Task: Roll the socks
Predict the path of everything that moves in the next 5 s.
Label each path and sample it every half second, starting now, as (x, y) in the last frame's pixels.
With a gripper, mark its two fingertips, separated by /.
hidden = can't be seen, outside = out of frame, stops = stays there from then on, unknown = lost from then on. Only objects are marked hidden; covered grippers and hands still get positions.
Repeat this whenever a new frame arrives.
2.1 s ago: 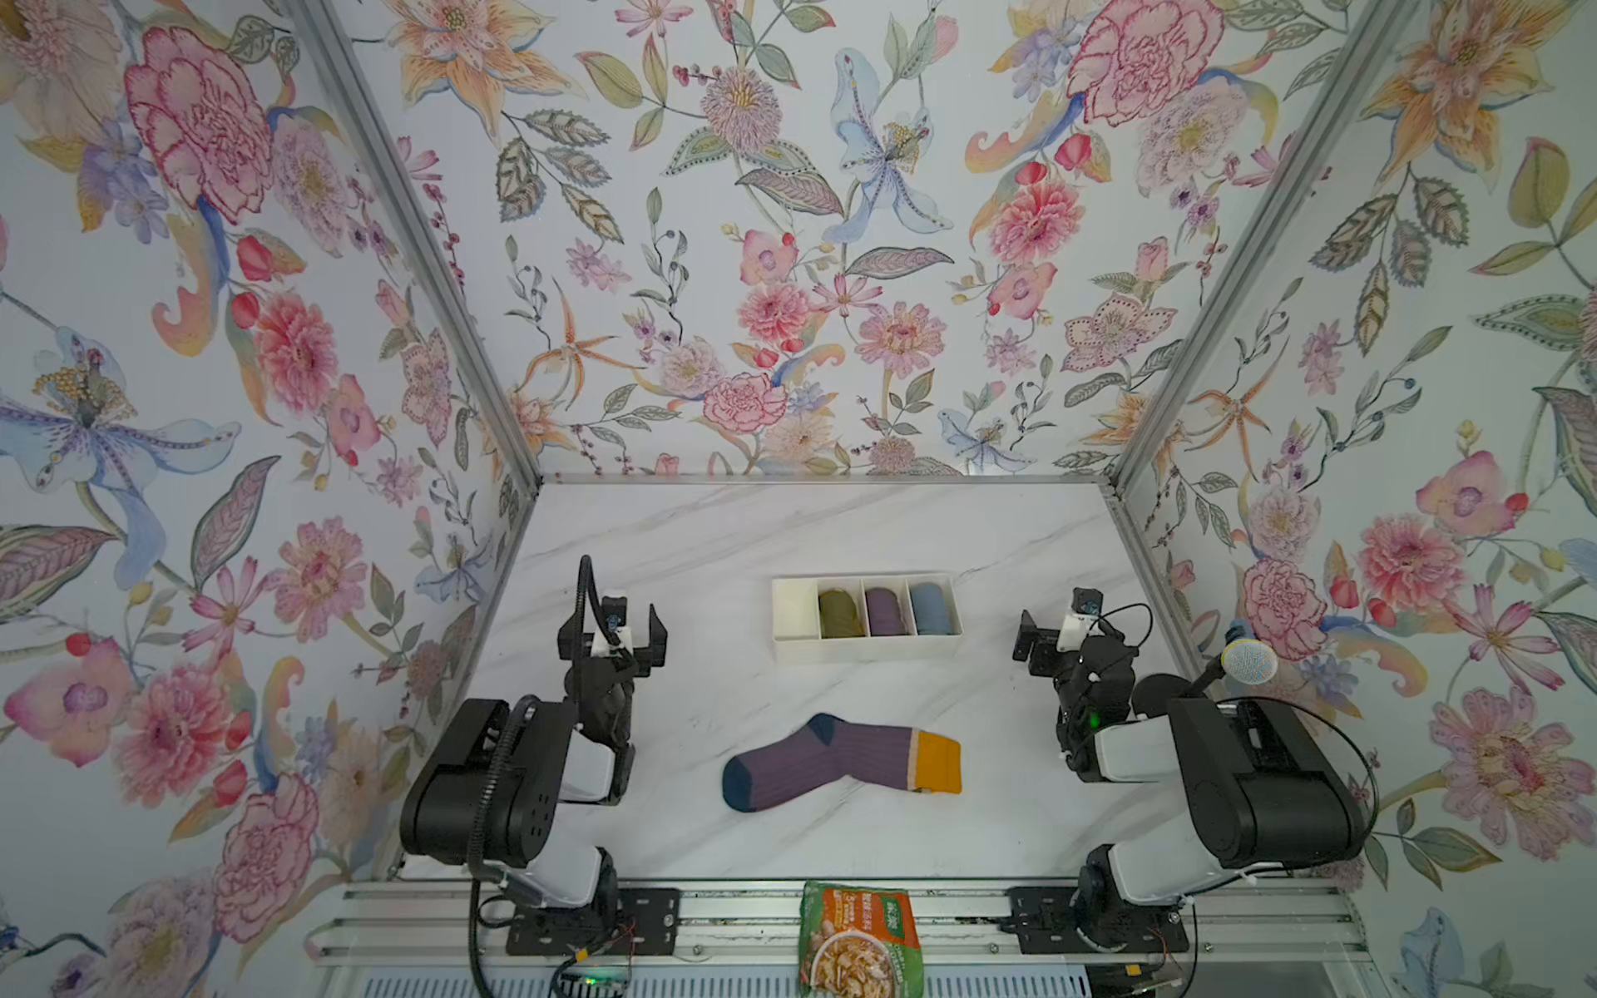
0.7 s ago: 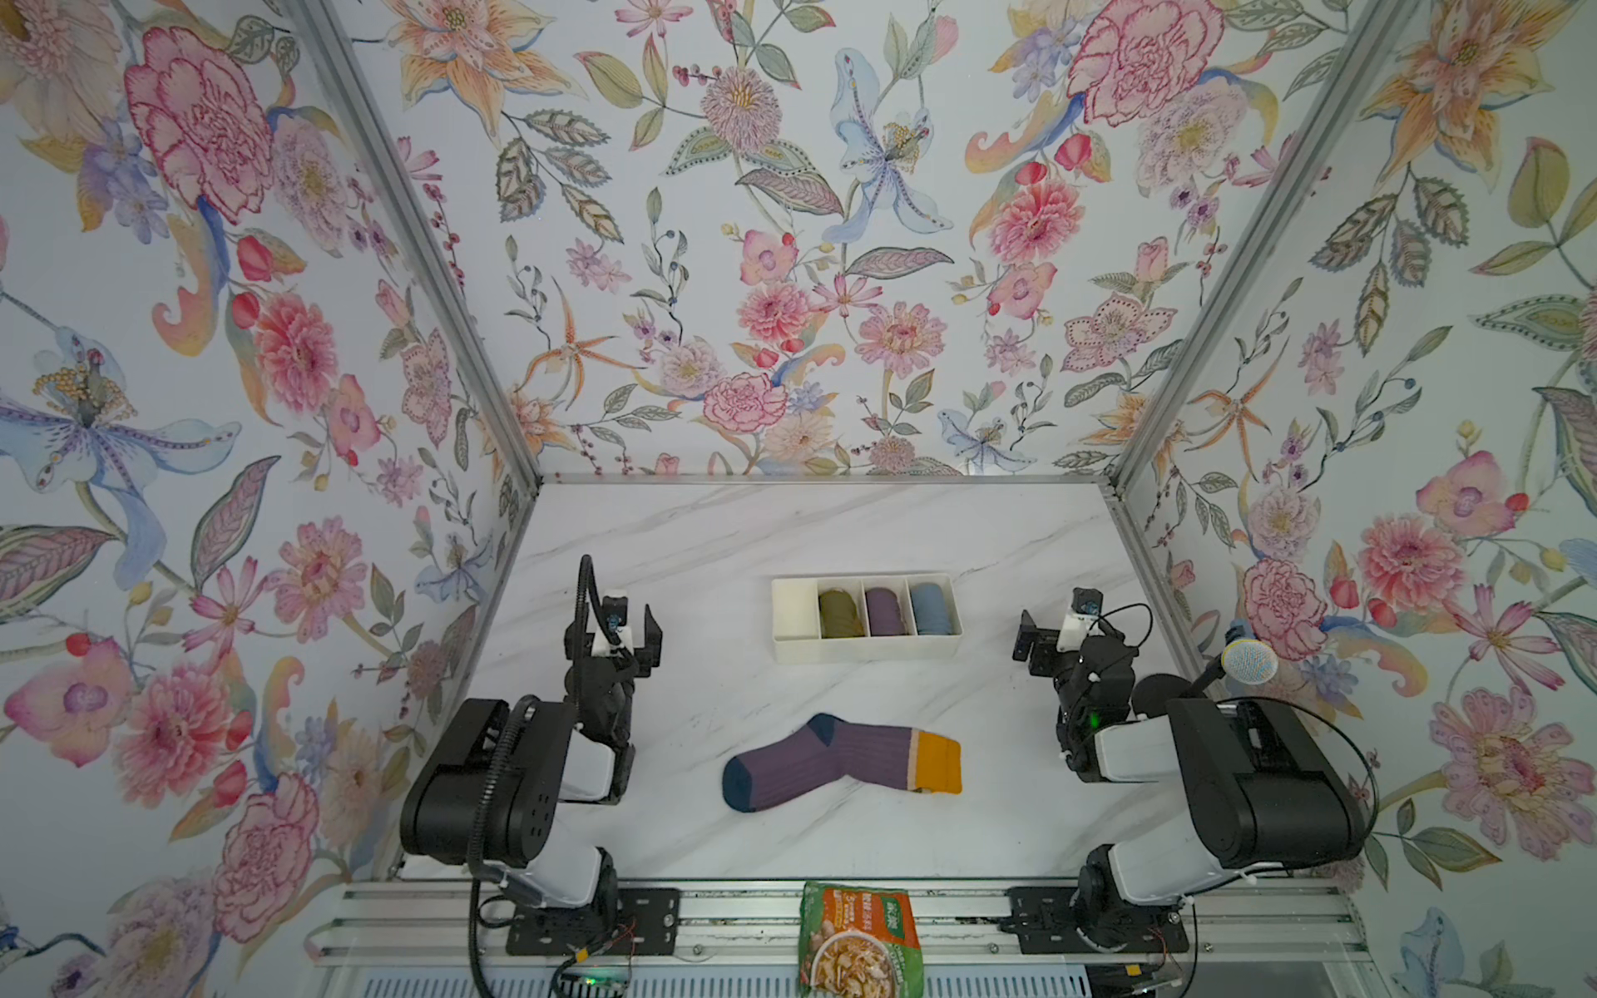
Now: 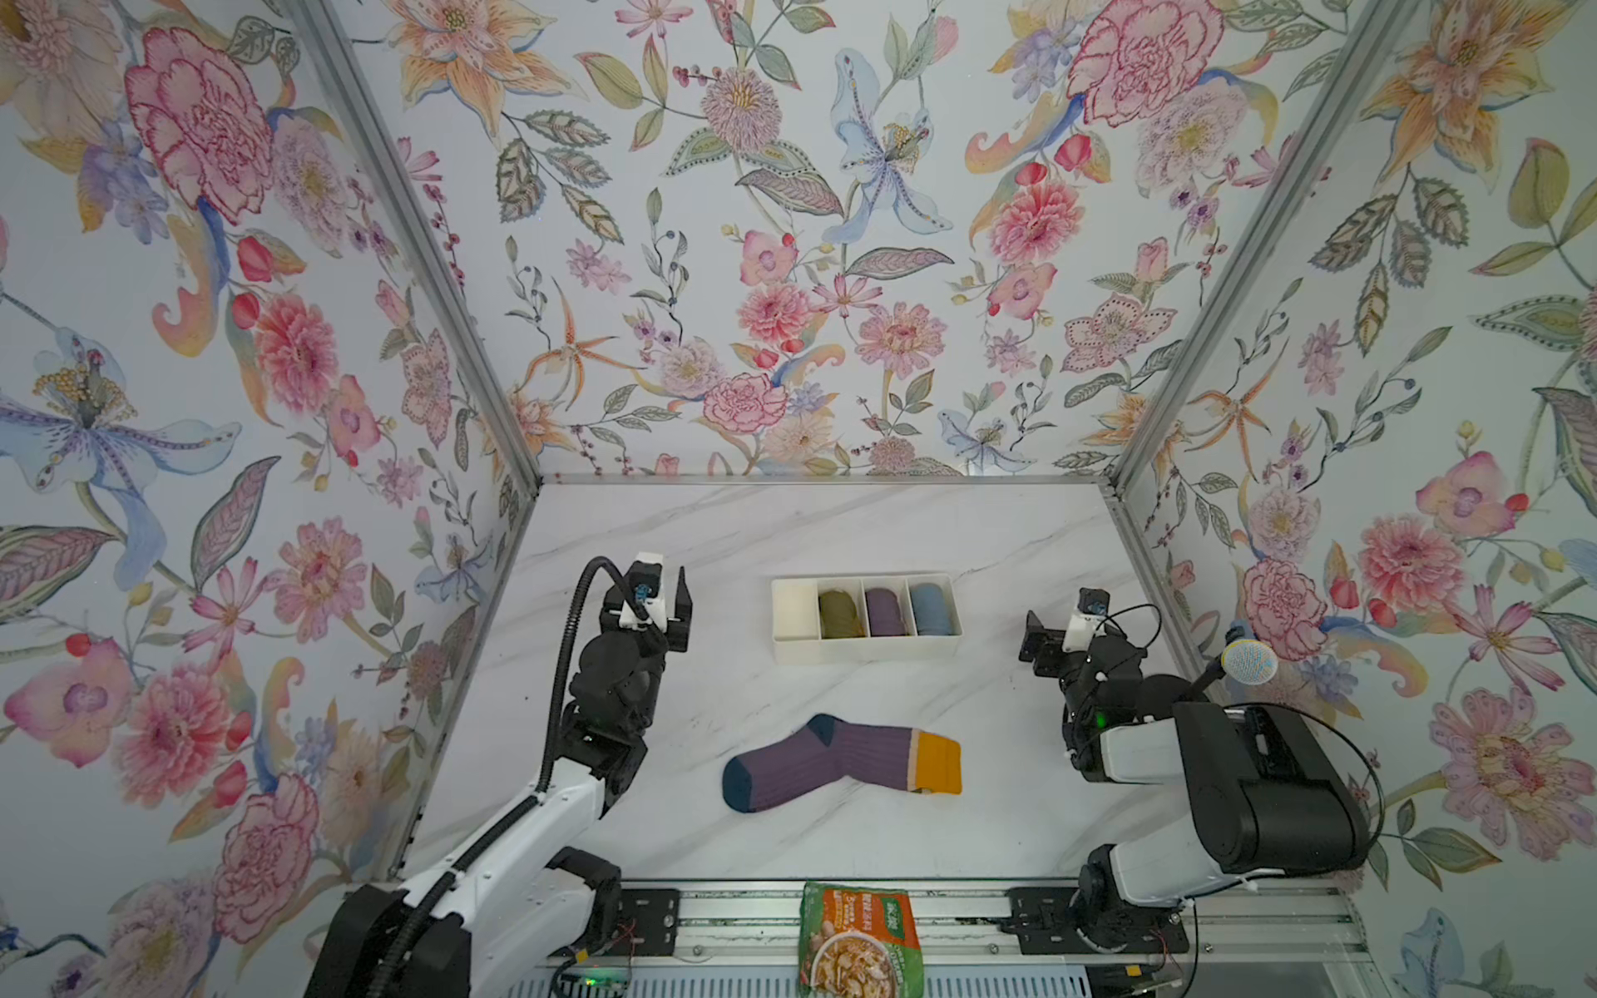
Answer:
robot's left gripper: (636, 564)/(679, 569) (669, 568)/(694, 573) (741, 617)/(757, 624) (780, 661)/(792, 668) (784, 673)/(796, 680) (787, 679)/(797, 685) (792, 672)/(802, 678) (801, 664)/(810, 670) (804, 666)/(814, 672) stops
robot's right gripper: (1031, 608)/(1088, 611) (1057, 561)/(1103, 569) (988, 673)/(1012, 678) (960, 759)/(977, 763) (951, 762)/(966, 765) (951, 759)/(955, 760) (953, 755)/(953, 755) (948, 747)/(948, 747) (933, 731)/(933, 731) (914, 729)/(914, 729) (891, 728)/(891, 728)

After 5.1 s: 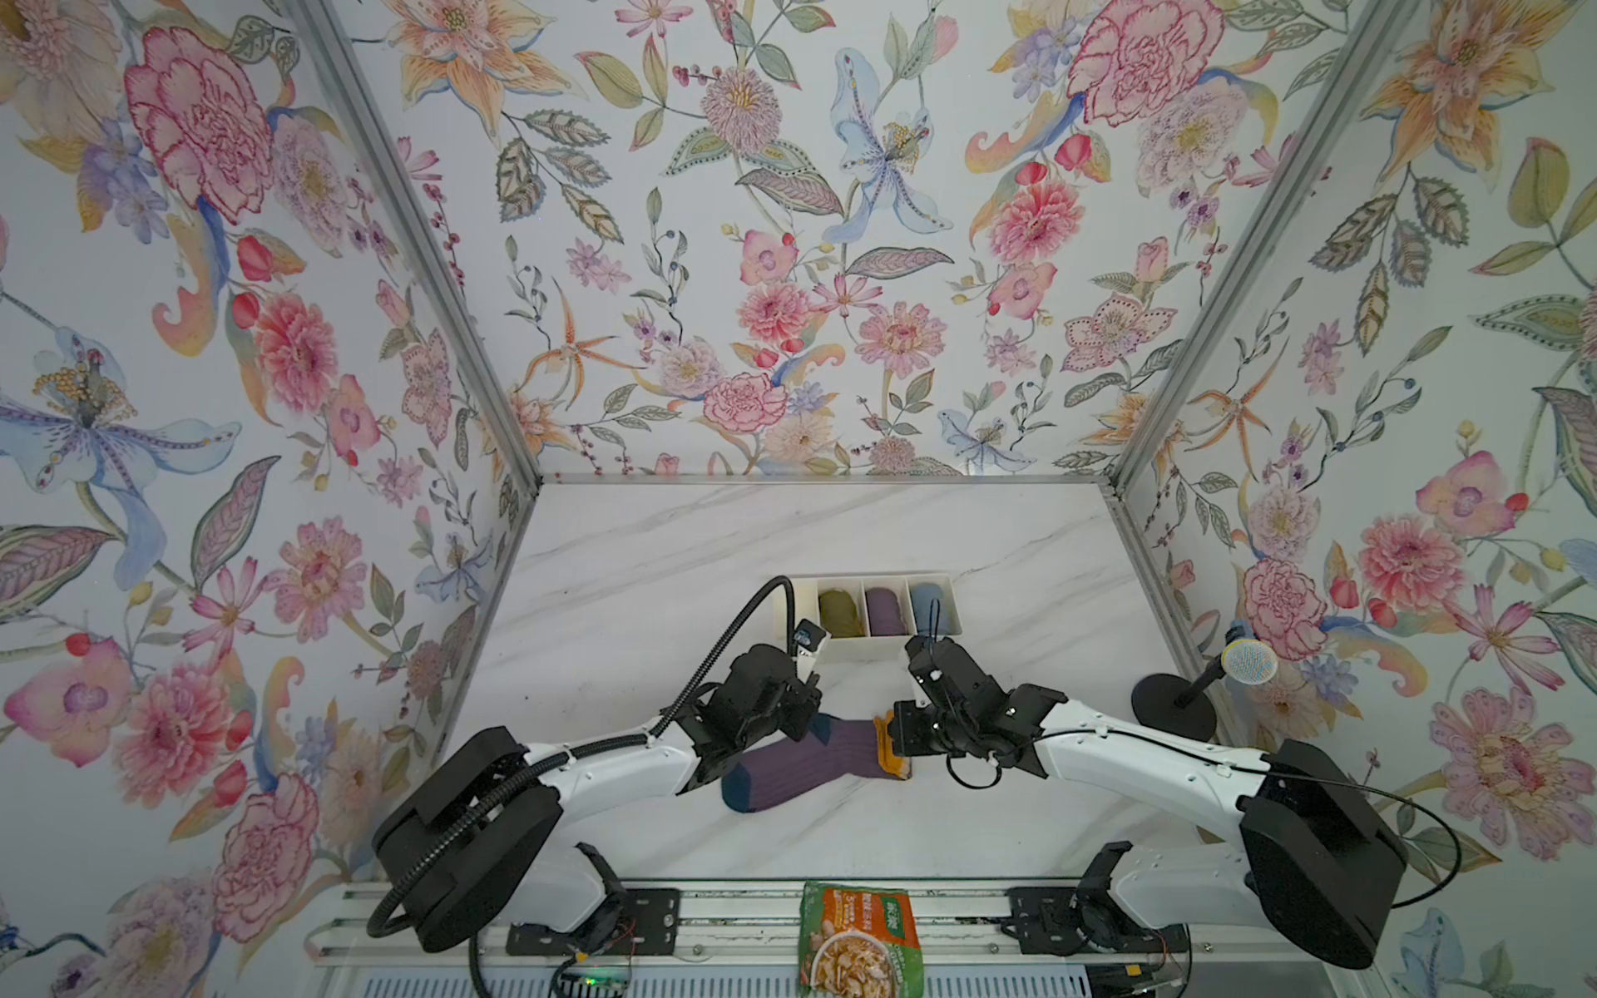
robot's left gripper: (813, 676)/(818, 680) (814, 677)/(819, 680) (816, 679)/(821, 683) (819, 680)/(820, 681) (865, 683)/(866, 684) (896, 740)/(897, 741) (887, 751)/(888, 752) (883, 744)/(884, 745) (874, 741)/(875, 742) stops
robot's right gripper: (888, 729)/(888, 729) (876, 738)/(876, 738) (865, 742)/(873, 742) (857, 731)/(877, 730) (914, 712)/(935, 715) (930, 731)/(950, 735) (920, 737)/(940, 741) (914, 742)/(934, 746) (911, 744)/(931, 748) (900, 739)/(920, 743) (898, 748)/(917, 753)

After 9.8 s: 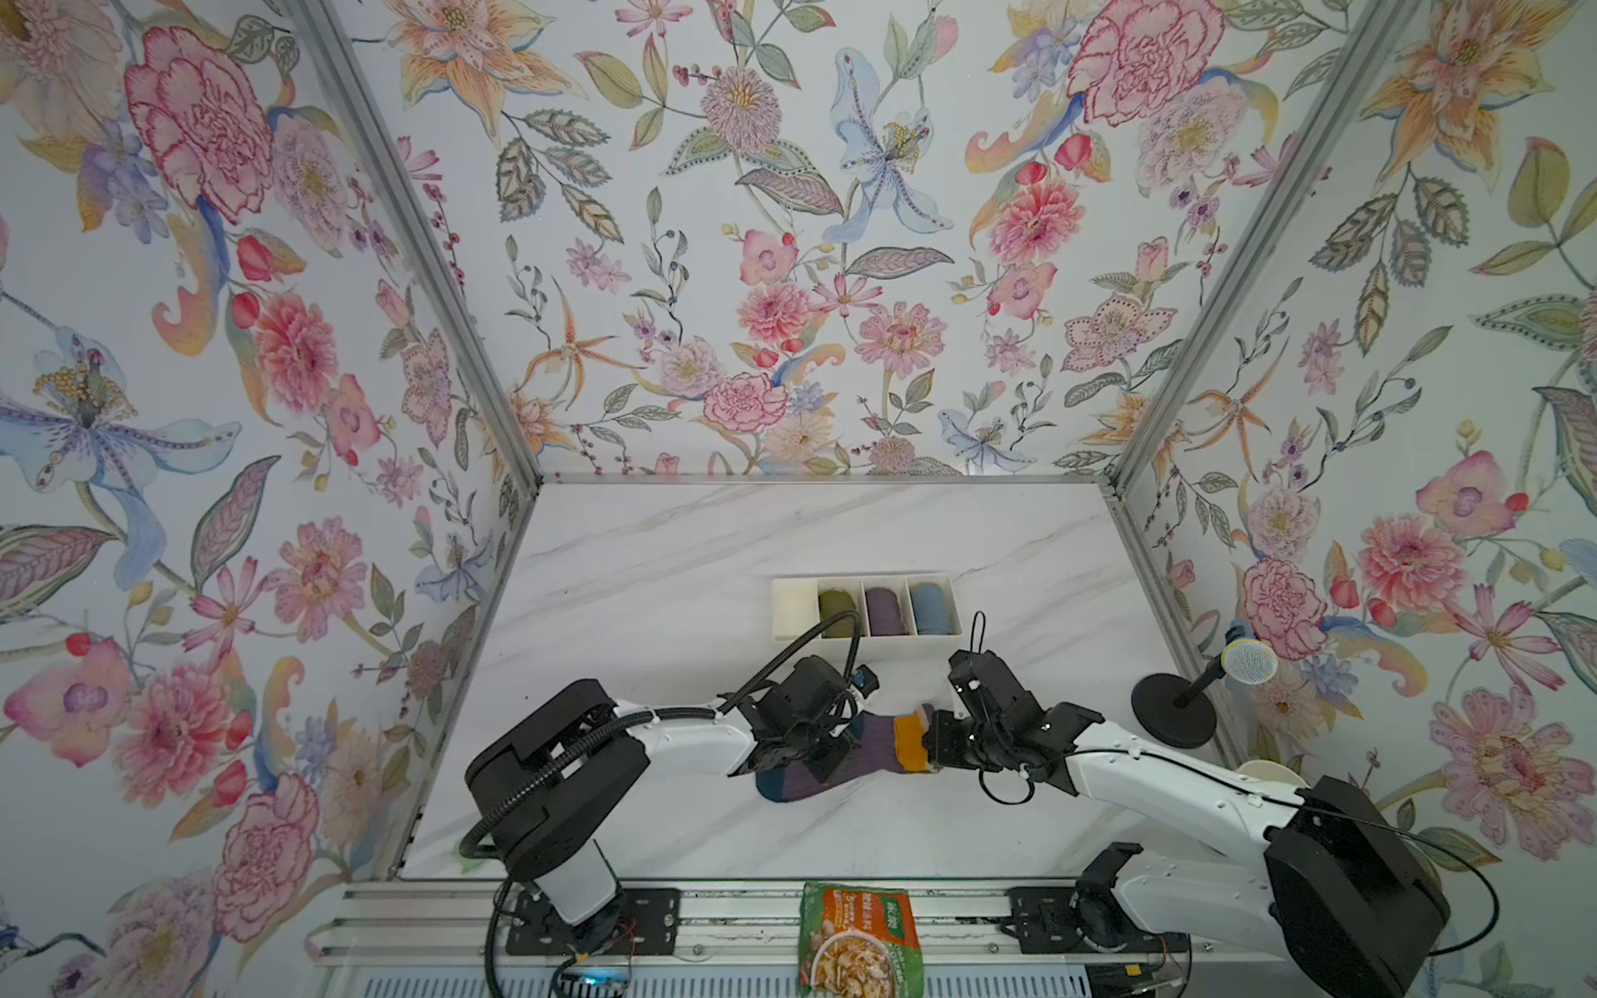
robot's left gripper: (850, 744)/(851, 745) (848, 711)/(849, 712) (822, 711)/(823, 712) (815, 704)/(816, 705) (816, 710)/(817, 710) (831, 744)/(832, 745) stops
robot's right gripper: (923, 739)/(925, 739) (932, 736)/(934, 736) (934, 734)/(936, 734) (922, 734)/(925, 733) (917, 734)/(923, 732) (927, 733)/(932, 731) (931, 731)/(937, 729) (918, 733)/(927, 729) (902, 738)/(916, 732) (890, 742)/(909, 735) (888, 737)/(909, 734)

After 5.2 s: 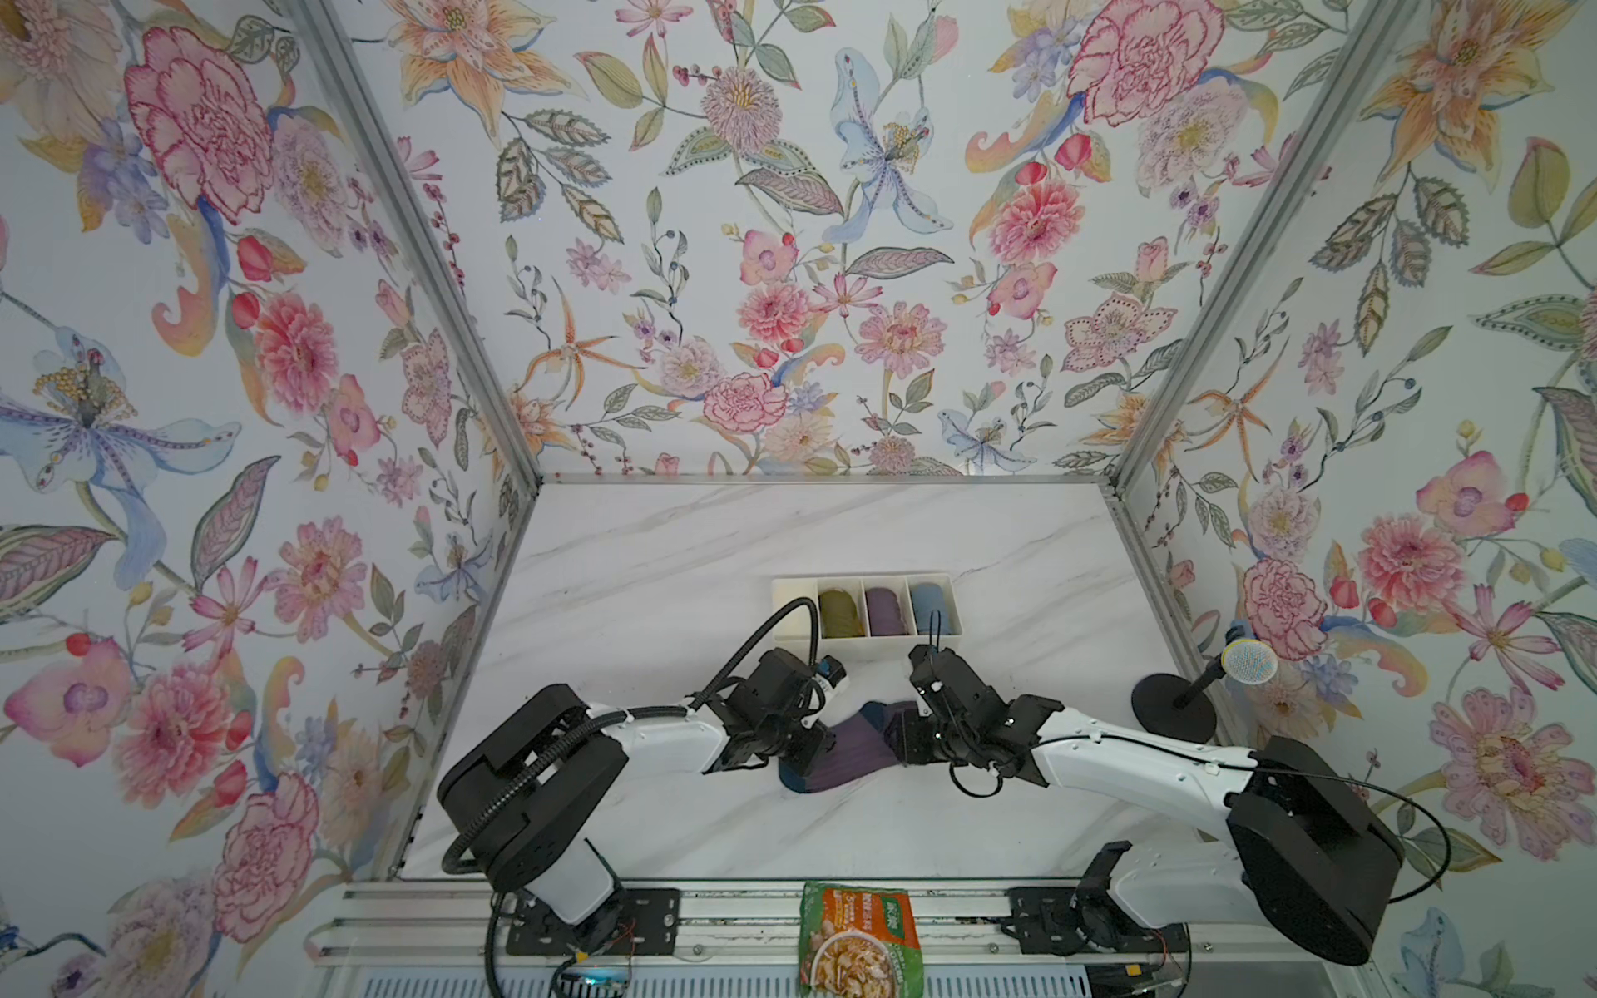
robot's left gripper: (831, 743)/(832, 744) (833, 735)/(834, 736) (867, 716)/(868, 716) (896, 724)/(897, 724) (904, 728)/(905, 728) stops
robot's right gripper: (884, 735)/(905, 733) (895, 731)/(905, 732) (905, 731)/(905, 731) (908, 734)/(908, 734) stops

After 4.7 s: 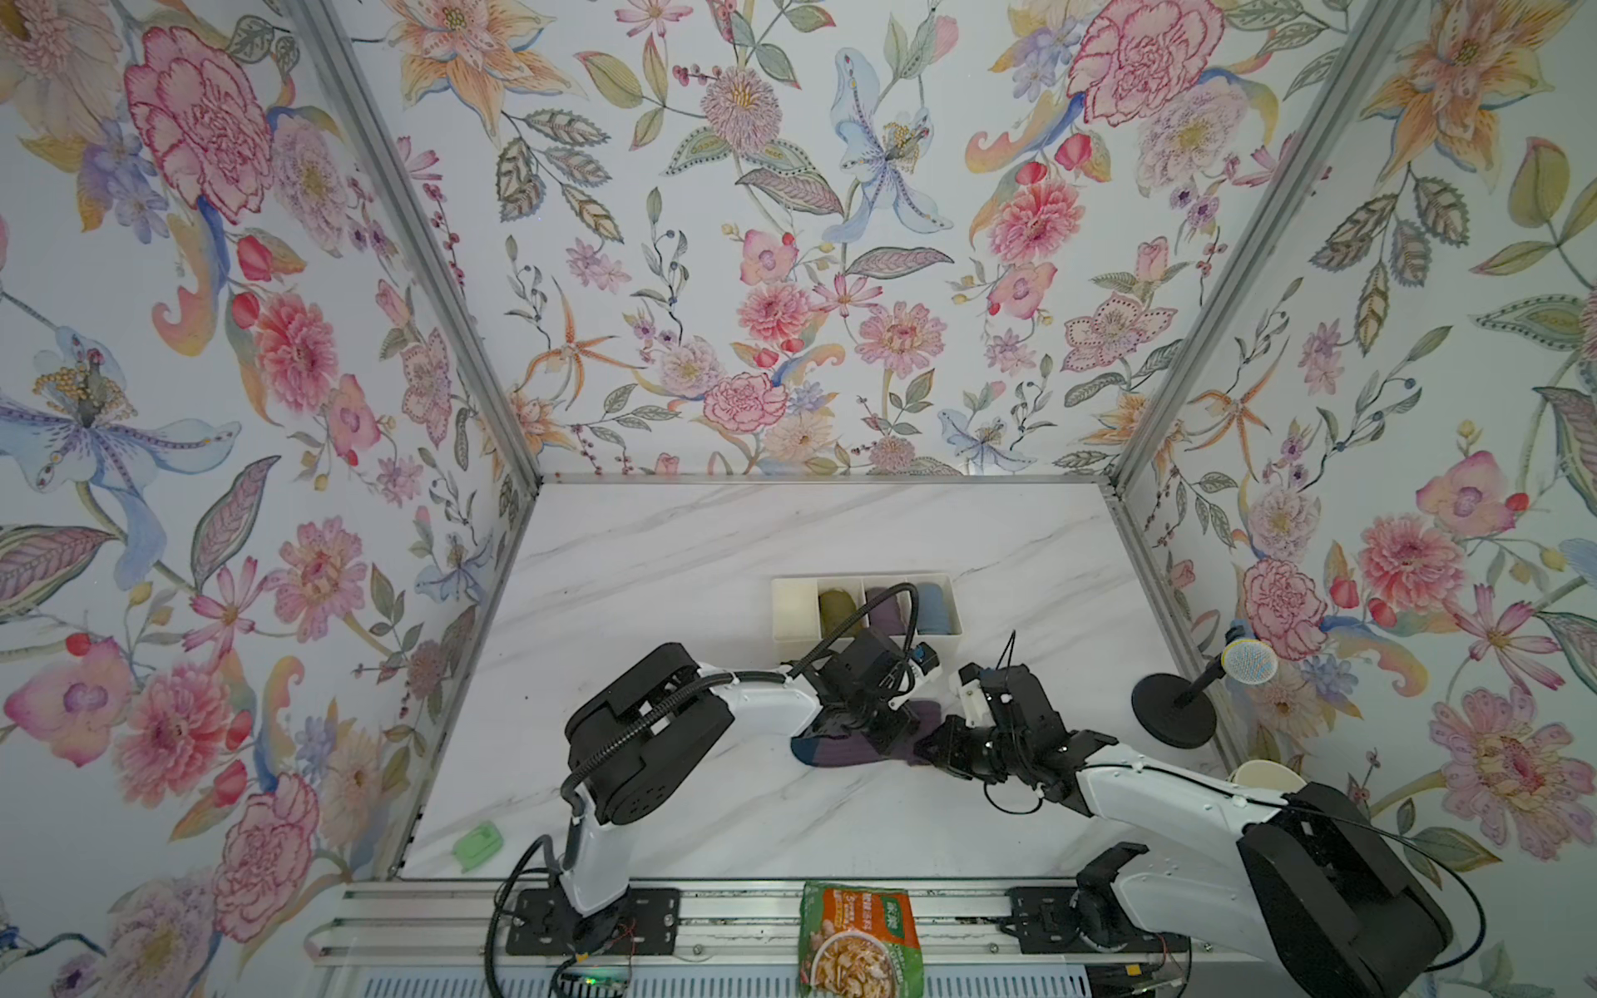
robot's left gripper: (915, 728)/(916, 729) (915, 728)/(916, 729) (915, 728)/(916, 729) (915, 730)/(916, 730) (914, 730)/(915, 731) (912, 729)/(913, 730) (894, 724)/(894, 724) (863, 732)/(864, 733) stops
robot's right gripper: (915, 745)/(916, 746) (930, 729)/(941, 734) (935, 736)/(946, 742) (931, 735)/(941, 741) (923, 729)/(932, 735) (921, 728)/(925, 730) (921, 730)/(925, 732) (923, 729)/(926, 731) (925, 721)/(929, 722) stops

